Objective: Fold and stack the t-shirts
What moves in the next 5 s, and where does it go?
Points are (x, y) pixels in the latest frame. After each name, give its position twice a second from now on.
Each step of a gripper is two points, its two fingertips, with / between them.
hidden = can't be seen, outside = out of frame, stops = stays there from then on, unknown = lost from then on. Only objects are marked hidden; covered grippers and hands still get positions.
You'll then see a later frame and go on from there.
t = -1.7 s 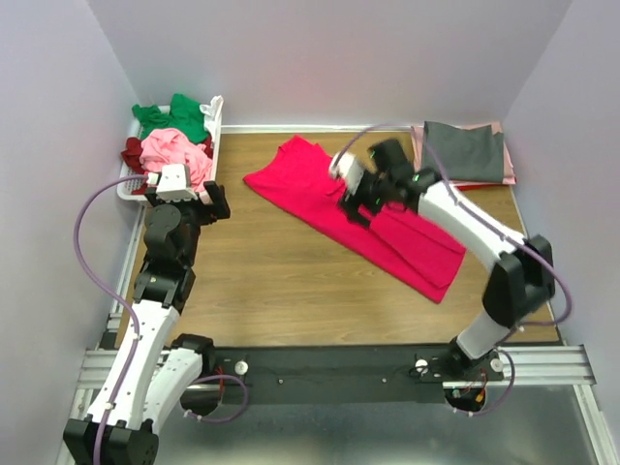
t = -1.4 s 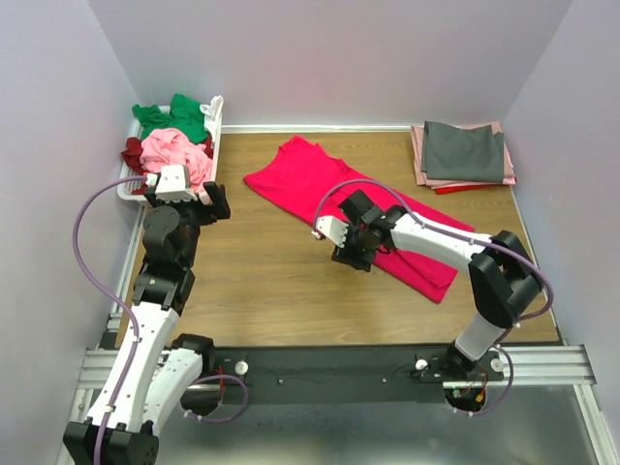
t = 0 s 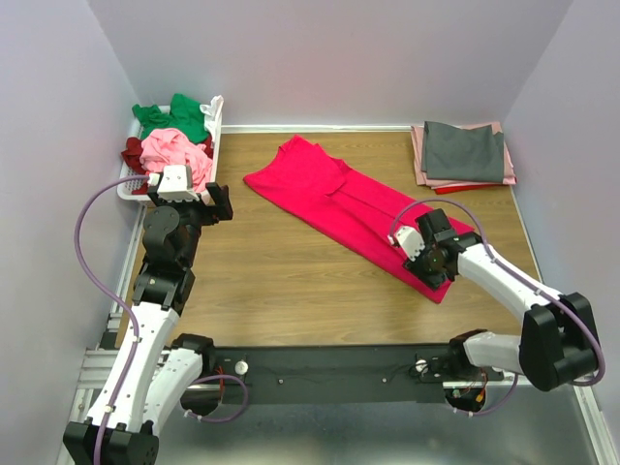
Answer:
crimson t-shirt: (358, 216) (358, 216) (358, 216) (358, 216) (358, 216) (358, 216) (358, 216) (358, 216) (357, 218) (341, 238) (341, 238)
robot's left gripper: (189, 187)/(225, 185) (188, 187)/(225, 185) (188, 187)/(224, 185) (188, 186)/(224, 185) (188, 187)/(224, 185) (188, 187)/(225, 185) (190, 187)/(226, 185) (190, 187)/(226, 185) (190, 187)/(226, 185) (191, 187)/(227, 186) (208, 187)/(242, 188)
robot's right gripper: (429, 285)/(437, 274) (436, 287)/(439, 282) (445, 278)/(445, 278) (451, 271)/(457, 266) (424, 259)/(440, 243) (394, 275)/(403, 258) (384, 267)/(391, 253) (383, 268)/(387, 259) (381, 268)/(381, 268) (331, 289)/(332, 287) (359, 242)/(366, 231)

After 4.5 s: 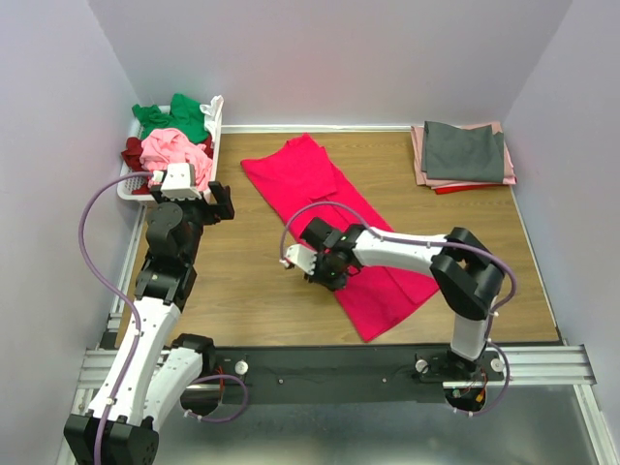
robot's left gripper: (191, 187)/(227, 186) (208, 187)/(242, 188) (254, 210)/(276, 204) (253, 197)/(267, 191) (257, 181)/(258, 181) (240, 169)/(259, 165) (236, 155)/(264, 158) (251, 188)/(274, 197) (246, 192)/(271, 202) stops
robot's right gripper: (331, 289)/(332, 287) (359, 242)/(366, 230) (387, 216)/(397, 212) (383, 219)/(392, 216) (383, 224)/(391, 221) (381, 229)/(388, 227) (384, 230)/(386, 230) (390, 245)/(392, 245) (370, 175)/(377, 174) (339, 153)/(345, 155) (335, 155)/(338, 157)

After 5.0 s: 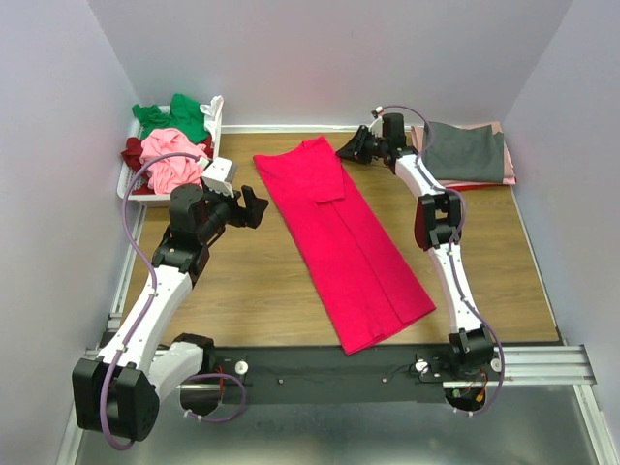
robot's left gripper: (242, 192)/(268, 200) (242, 192)/(268, 200) (242, 192)/(268, 200) (242, 192)/(268, 201) (242, 192)/(268, 201) (242, 192)/(268, 200) (269, 201)/(292, 215) (341, 271)/(356, 294) (345, 316)/(360, 338) (358, 332)/(369, 353) (358, 334)/(364, 344)
robot's right gripper: (335, 155)/(338, 157) (335, 156)/(335, 156) (334, 156)/(334, 156) (322, 159)/(322, 159) (315, 166)/(315, 166) (305, 168)/(309, 166) (348, 203)/(357, 180) (395, 248)/(408, 223) (409, 254)/(423, 235) stops

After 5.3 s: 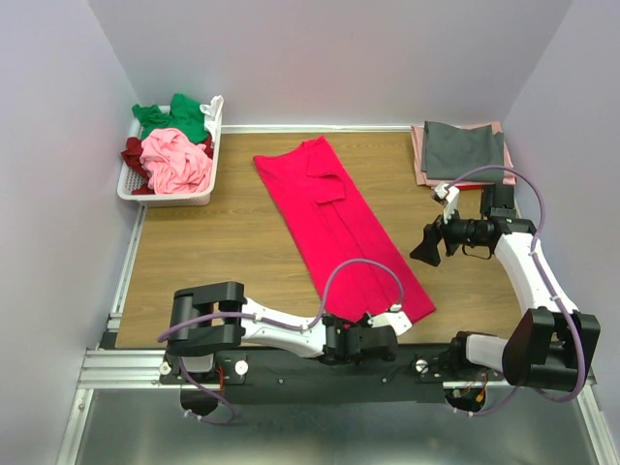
robot's right gripper: (411, 253)/(426, 235) (418, 271)/(426, 250) (427, 320)/(419, 294) (423, 319)/(411, 299) (422, 317)/(412, 302) (418, 318)/(407, 297) (414, 311)/(406, 289) (420, 318)/(408, 293) (427, 319)/(413, 301) (430, 327)/(412, 309) (420, 328)/(403, 313)

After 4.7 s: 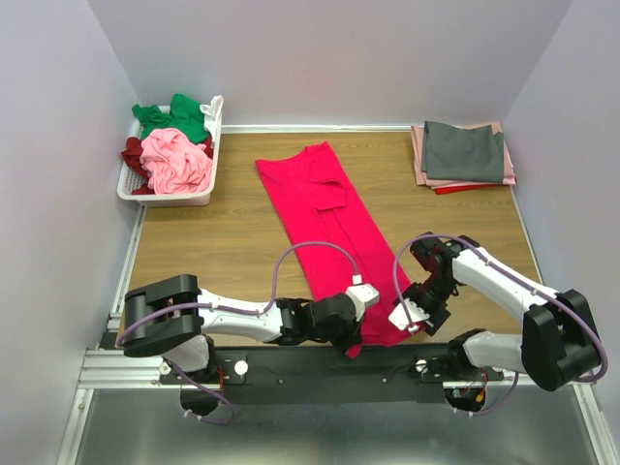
crimson t-shirt: (338, 248) (338, 249) (339, 248) (338, 243) (337, 239) (337, 237) (333, 229) (329, 221) (325, 214) stops
robot's left gripper: (361, 340)/(361, 340) (356, 343)/(356, 343) (357, 340)/(357, 340) (353, 332)/(353, 332) (351, 322)/(351, 322) (348, 319)/(348, 319) (346, 318)/(346, 318) (322, 264)/(322, 264) (310, 232)/(310, 232) (305, 225)/(305, 225) (301, 220)/(301, 220)
robot's right gripper: (426, 328)/(407, 312) (418, 328)/(403, 313) (412, 325)/(400, 309) (413, 330)/(399, 314) (411, 331)/(398, 315) (403, 324)/(399, 317) (392, 293)/(392, 293) (365, 255)/(365, 255) (351, 215)/(351, 215) (343, 207)/(343, 207) (340, 204)/(340, 204)

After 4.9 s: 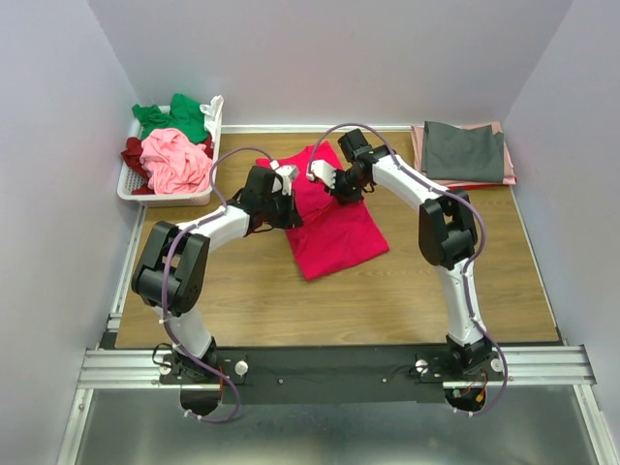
crimson t-shirt: (324, 210) (324, 210) (324, 210) (324, 210) (324, 210) (324, 210) (324, 210) (323, 210) (334, 223) (338, 227) (339, 228)
robot's left gripper: (302, 222)/(302, 222) (299, 216)/(299, 216) (296, 215)/(296, 215) (296, 215)/(296, 215) (263, 184)/(285, 185) (265, 219)/(284, 220) (268, 237)/(287, 237) (264, 209)/(287, 213) (282, 185)/(304, 204) (321, 236)/(326, 271) (327, 287)/(318, 314)
robot's right gripper: (340, 204)/(340, 204) (340, 202)/(340, 202) (339, 201)/(339, 201) (339, 201)/(339, 201) (336, 184)/(352, 161) (360, 202)/(375, 188) (364, 229)/(380, 221) (371, 238)/(374, 237) (382, 257)/(382, 257) (389, 259)/(401, 240) (389, 287)/(386, 258)

